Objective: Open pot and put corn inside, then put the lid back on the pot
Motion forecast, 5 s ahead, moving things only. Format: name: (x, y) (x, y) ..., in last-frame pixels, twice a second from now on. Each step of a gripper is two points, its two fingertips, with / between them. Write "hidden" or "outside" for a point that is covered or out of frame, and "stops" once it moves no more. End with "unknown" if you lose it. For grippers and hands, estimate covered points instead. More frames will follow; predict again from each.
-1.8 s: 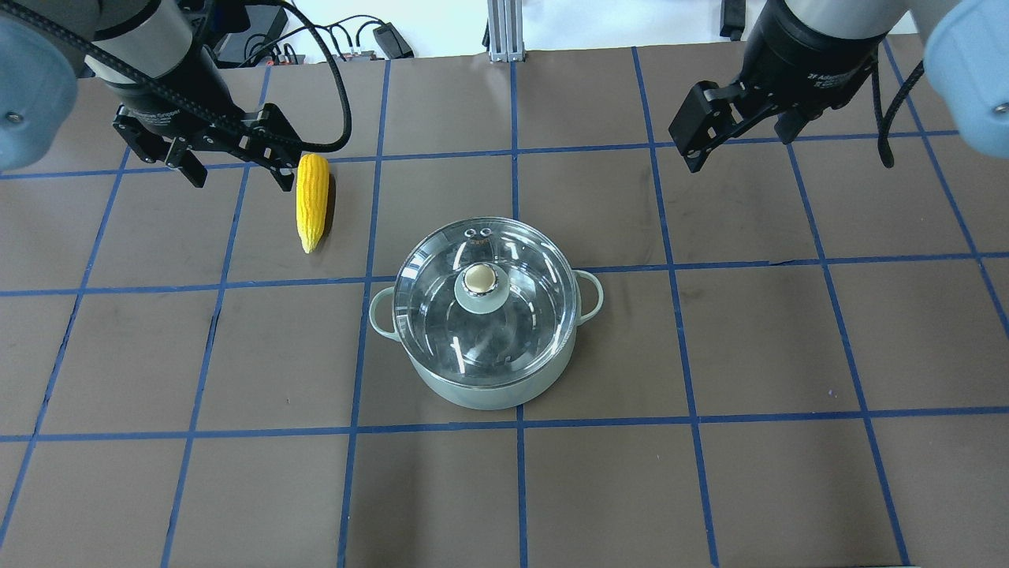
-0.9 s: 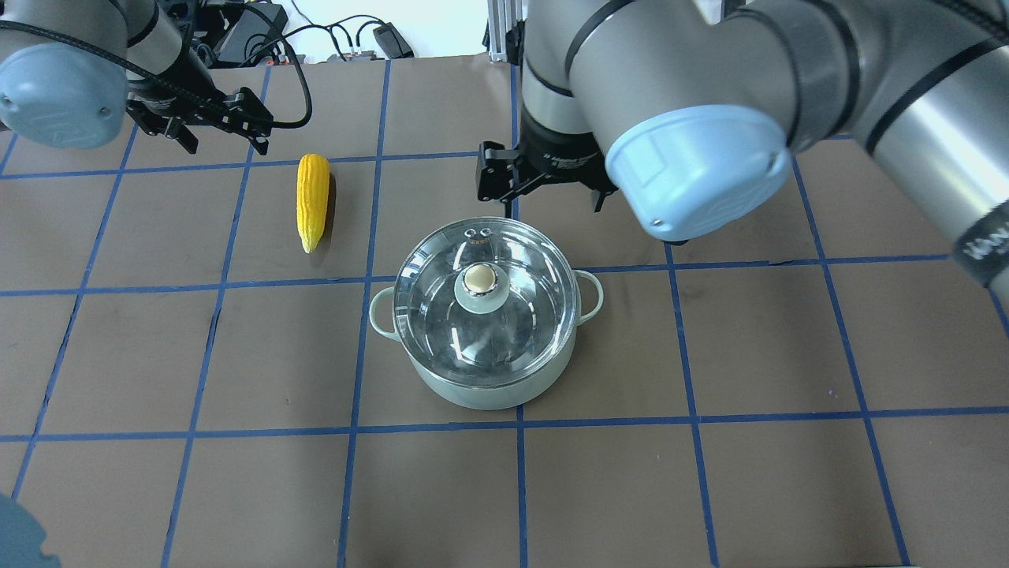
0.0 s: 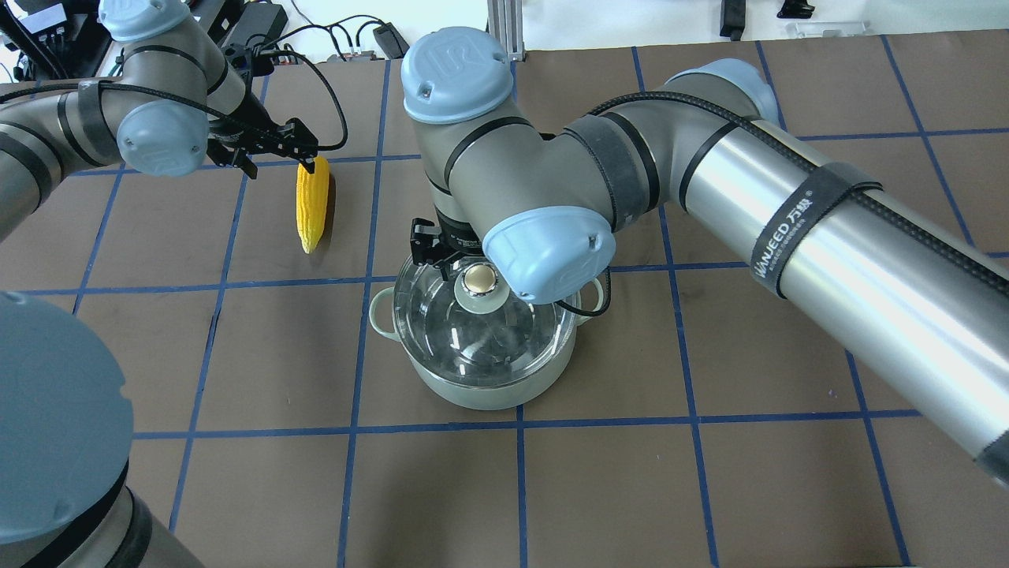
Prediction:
yellow corn cob: (312, 202) (312, 202) (312, 202) (304, 196) (289, 177) (308, 168) (378, 217) (444, 288) (464, 314) (468, 316) (479, 312)
glass pot lid with knob: (486, 301) (485, 301) (484, 301) (484, 288) (526, 235) (641, 184) (688, 182) (702, 188) stops
robot's left gripper: (257, 173)/(310, 168) (275, 197)/(324, 191) (285, 213)/(332, 207) (295, 209)/(320, 205) (278, 188)/(301, 184) (294, 171)/(314, 166) (410, 223)/(433, 218) (451, 291)/(474, 286) (452, 310)/(474, 305) (453, 311)/(476, 306) (423, 299)/(490, 283)
robot's right gripper: (443, 279)/(514, 282) (441, 282)/(511, 285) (447, 283)/(498, 286) (453, 278)/(489, 280) (479, 212)/(518, 215) (616, 162)/(654, 161) (683, 167)/(719, 165) (686, 172)/(722, 170) stops

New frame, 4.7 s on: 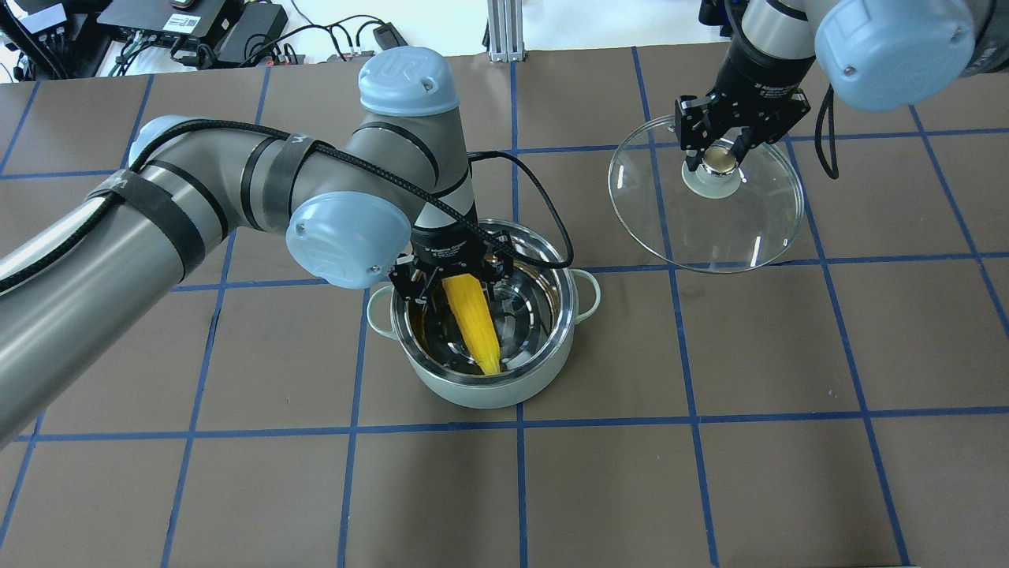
yellow corn cob: (471, 317) (485, 309) (494, 308) stops
glass pot lid with knob: (705, 192) (693, 196) (632, 216) (542, 257) (486, 299) stops
robot's left gripper: (438, 309)/(486, 298) (408, 273)/(476, 254) (350, 223)/(420, 206) (302, 203)/(372, 192) (286, 194)/(356, 184) (270, 192)/(344, 182) (237, 194)/(316, 190) (230, 198)/(311, 194) stops
robot's right gripper: (685, 176)/(721, 174) (681, 176)/(718, 176) (618, 190)/(656, 192) (502, 230)/(542, 235) (451, 275)/(489, 280) stops

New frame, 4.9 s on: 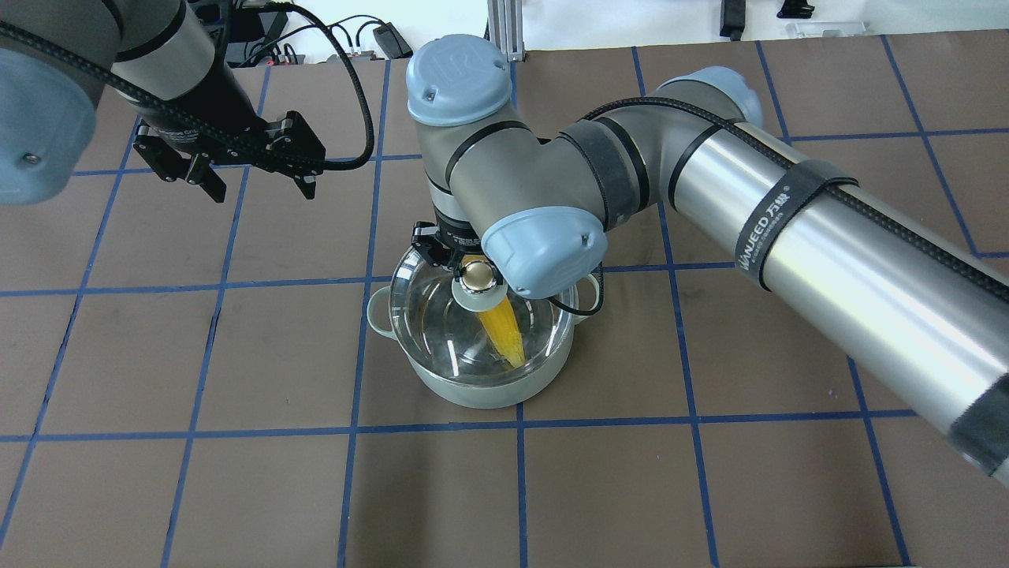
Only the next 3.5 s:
robot's right gripper: (453, 282)/(490, 285) (454, 282)/(490, 285) (441, 257)/(510, 263) (565, 193)/(640, 190) (691, 180)/(776, 161) stops

